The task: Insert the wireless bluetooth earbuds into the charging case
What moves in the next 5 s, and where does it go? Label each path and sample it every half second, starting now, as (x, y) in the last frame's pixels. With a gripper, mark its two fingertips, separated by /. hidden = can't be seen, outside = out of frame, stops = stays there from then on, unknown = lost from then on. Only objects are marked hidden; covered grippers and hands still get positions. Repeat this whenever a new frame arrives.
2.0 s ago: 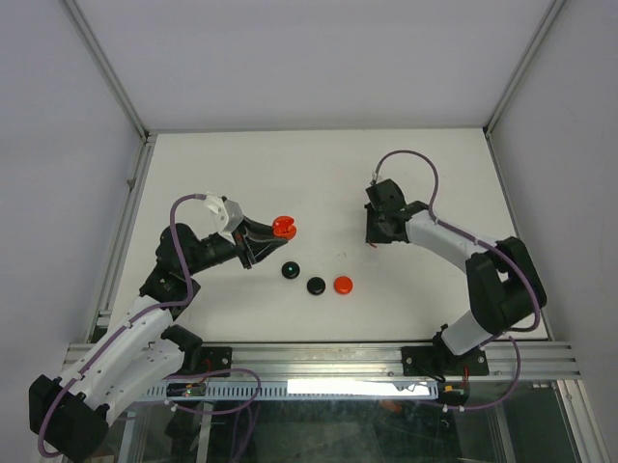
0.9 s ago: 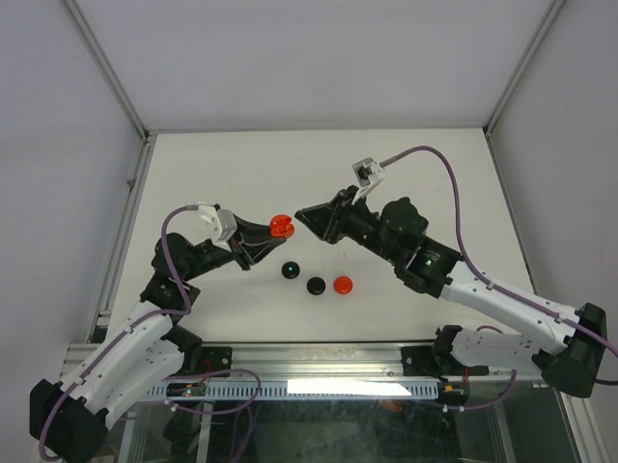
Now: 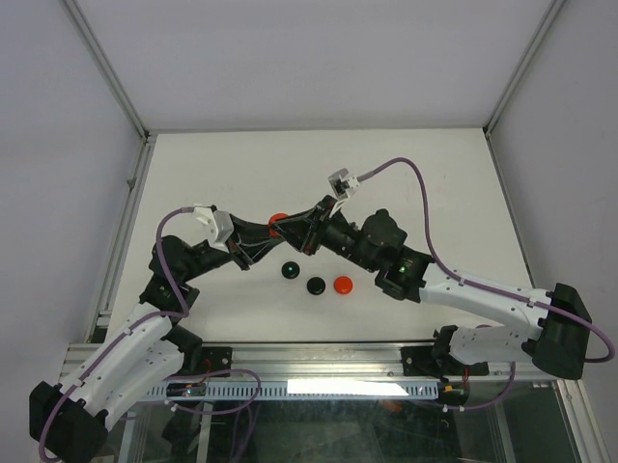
red charging case: (279, 225) (279, 225) (279, 227) (277, 226) (272, 221) (272, 219) (271, 216) stops
robot's left gripper: (281, 229)/(284, 235) (280, 228)/(283, 234) (280, 230)/(282, 235) (278, 231)/(281, 236) (273, 225)/(277, 231) (275, 225)/(278, 230) (269, 218)/(273, 222) stops
robot's right gripper: (272, 223)/(274, 221) (275, 224)/(278, 222) (277, 228)/(279, 226) (275, 232)/(278, 230) (284, 228)/(287, 228) (297, 215)/(297, 215) (333, 212)/(340, 212) (366, 212)/(380, 212) (369, 196)/(381, 199) stops

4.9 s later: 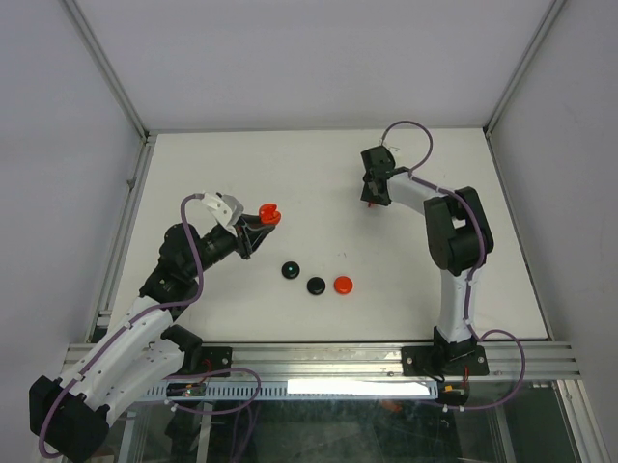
red charging case: (269, 214) (270, 215) (270, 215) (270, 214) (271, 215) (272, 216) (272, 216) (273, 216) (275, 217) (279, 219) (281, 221)
red earbud: (370, 204) (370, 204) (368, 207) (367, 211) (365, 241) (368, 248) (368, 251) (366, 250) hidden hidden (296, 208)
robot's left gripper: (269, 219)/(273, 223) (270, 220)/(274, 224) (270, 220)/(274, 224) (270, 219)/(274, 223) (270, 220)/(274, 224) (271, 221)/(275, 225) (272, 221)/(276, 225) (272, 221)/(276, 225) (274, 220)/(278, 225) (278, 223)/(281, 227) (280, 225)/(283, 230)
robot's right gripper: (370, 199)/(378, 200) (369, 198)/(376, 200) (367, 200)/(374, 201) (368, 207)/(372, 207) (366, 237)/(370, 236) (366, 248)/(373, 247) (366, 249)/(373, 248) (367, 249)/(371, 248) (357, 232)/(362, 232) (332, 204)/(336, 202) (306, 207)/(309, 203)

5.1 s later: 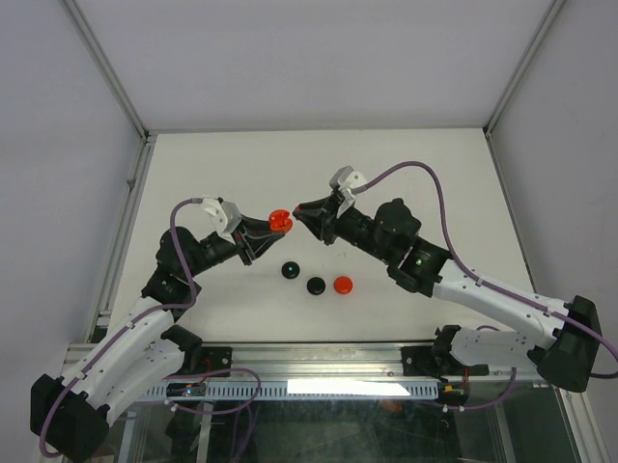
red earbud: (296, 208) (276, 220) (276, 219) (277, 220) hidden hidden hidden hidden hidden hidden hidden
robot's right gripper: (294, 211)/(297, 207) (273, 219)/(276, 215) (276, 216)/(279, 212) (275, 220)/(278, 216) (277, 222)/(280, 219) (272, 229)/(278, 224) (269, 235)/(285, 224) (278, 224)/(295, 210) (274, 232)/(288, 221) stops

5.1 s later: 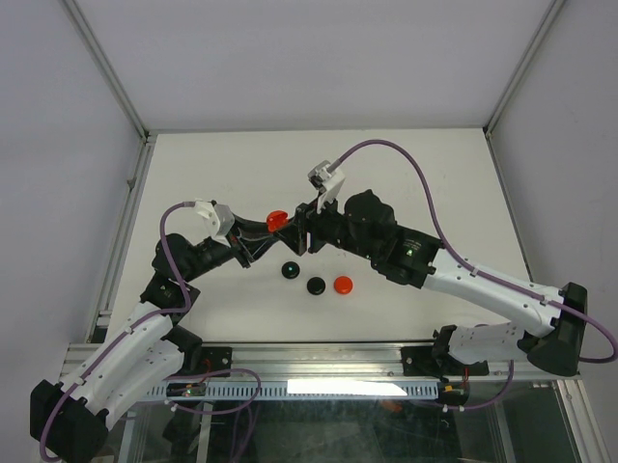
red charging case: (278, 222) (278, 222) (278, 222) (278, 222) (280, 225) (288, 233) (288, 234) (287, 234) (285, 230) (272, 260) (273, 270)
robot's left gripper: (279, 226)/(282, 231) (279, 226)/(282, 231) (279, 227)/(282, 231) (280, 227)/(283, 232) (281, 228)/(284, 233) (288, 238)/(290, 243) (290, 240)/(291, 245) (291, 237)/(293, 242) (284, 233)/(288, 235) (271, 264)/(275, 263) (271, 273)/(279, 270)
robot's right gripper: (275, 232)/(288, 221) (276, 231)/(288, 221) (271, 237)/(283, 227) (266, 240)/(276, 230) (267, 236)/(280, 223) (287, 222)/(301, 208) (275, 244)/(284, 230) (287, 240)/(295, 224) (326, 232)/(353, 224) (347, 254)/(377, 246) (347, 250)/(377, 241)

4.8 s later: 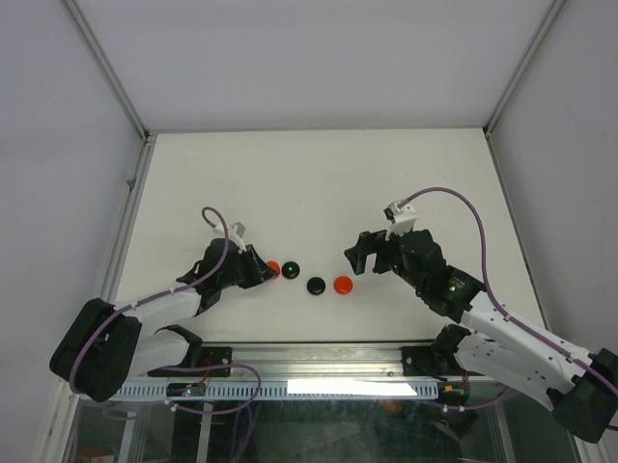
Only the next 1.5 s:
robot's left gripper: (271, 274)/(275, 272) (262, 272)/(282, 265) (224, 232)/(251, 226) (188, 224)/(221, 223)
robot's right gripper: (346, 251)/(376, 242) (353, 249)/(384, 242) (389, 233)/(425, 232) (410, 232)/(447, 233)

